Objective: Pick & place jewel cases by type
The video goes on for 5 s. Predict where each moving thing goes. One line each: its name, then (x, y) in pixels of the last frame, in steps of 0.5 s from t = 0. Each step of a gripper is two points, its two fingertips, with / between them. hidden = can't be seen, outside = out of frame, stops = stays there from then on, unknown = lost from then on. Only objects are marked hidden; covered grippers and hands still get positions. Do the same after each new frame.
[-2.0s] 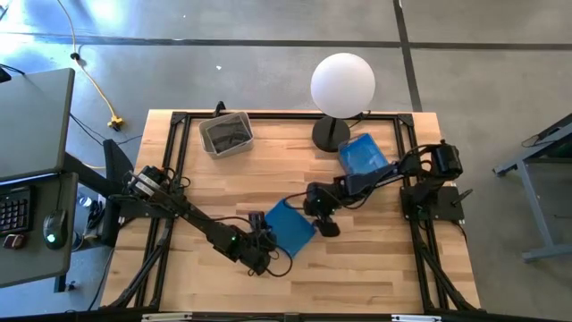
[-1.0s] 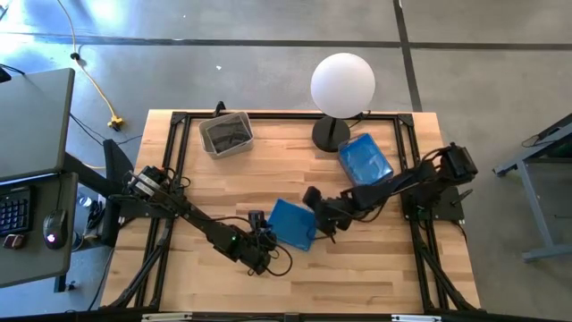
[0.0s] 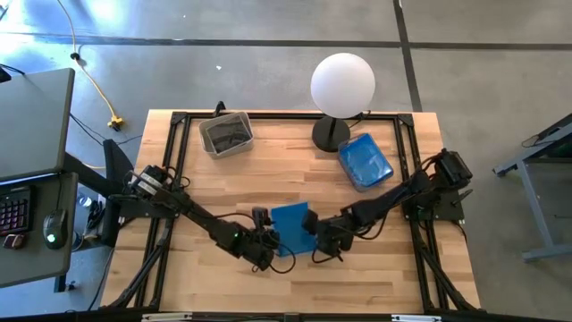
blue jewel case: (294, 229) (295, 231) (295, 230) (294, 229) (297, 226) (303, 220) (317, 204) (343, 173) (363, 158) (370, 157) (372, 158)
robot's left gripper: (277, 221)/(278, 234) (277, 224)/(277, 238) (279, 227)/(275, 239) (282, 224)/(274, 234) (289, 217)/(283, 228) (287, 215)/(283, 227) (273, 210)/(274, 223) stops
robot's right gripper: (314, 238)/(305, 233) (319, 236)/(310, 231) (317, 226)/(309, 222) (312, 233)/(303, 230) (300, 234)/(293, 230) (305, 234)/(300, 231) (311, 208)/(310, 207) (332, 180)/(332, 179) (371, 154)/(372, 153) (363, 166)/(364, 164) (366, 161)/(371, 155)

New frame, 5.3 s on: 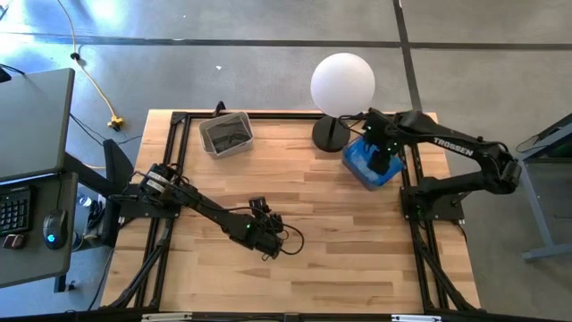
robot's left gripper: (271, 209)/(274, 222) (271, 210)/(274, 223) (249, 189)/(253, 204) (208, 156)/(218, 169) (206, 159)/(212, 168) (209, 156)/(216, 164) (208, 155)/(216, 162) (213, 159)/(220, 168) stops
robot's right gripper: (378, 157)/(382, 149) (376, 148)/(381, 139) (385, 133)/(391, 125) (376, 155)/(374, 143) (382, 173)/(380, 161) (371, 174)/(369, 163) (363, 170)/(363, 160) stops

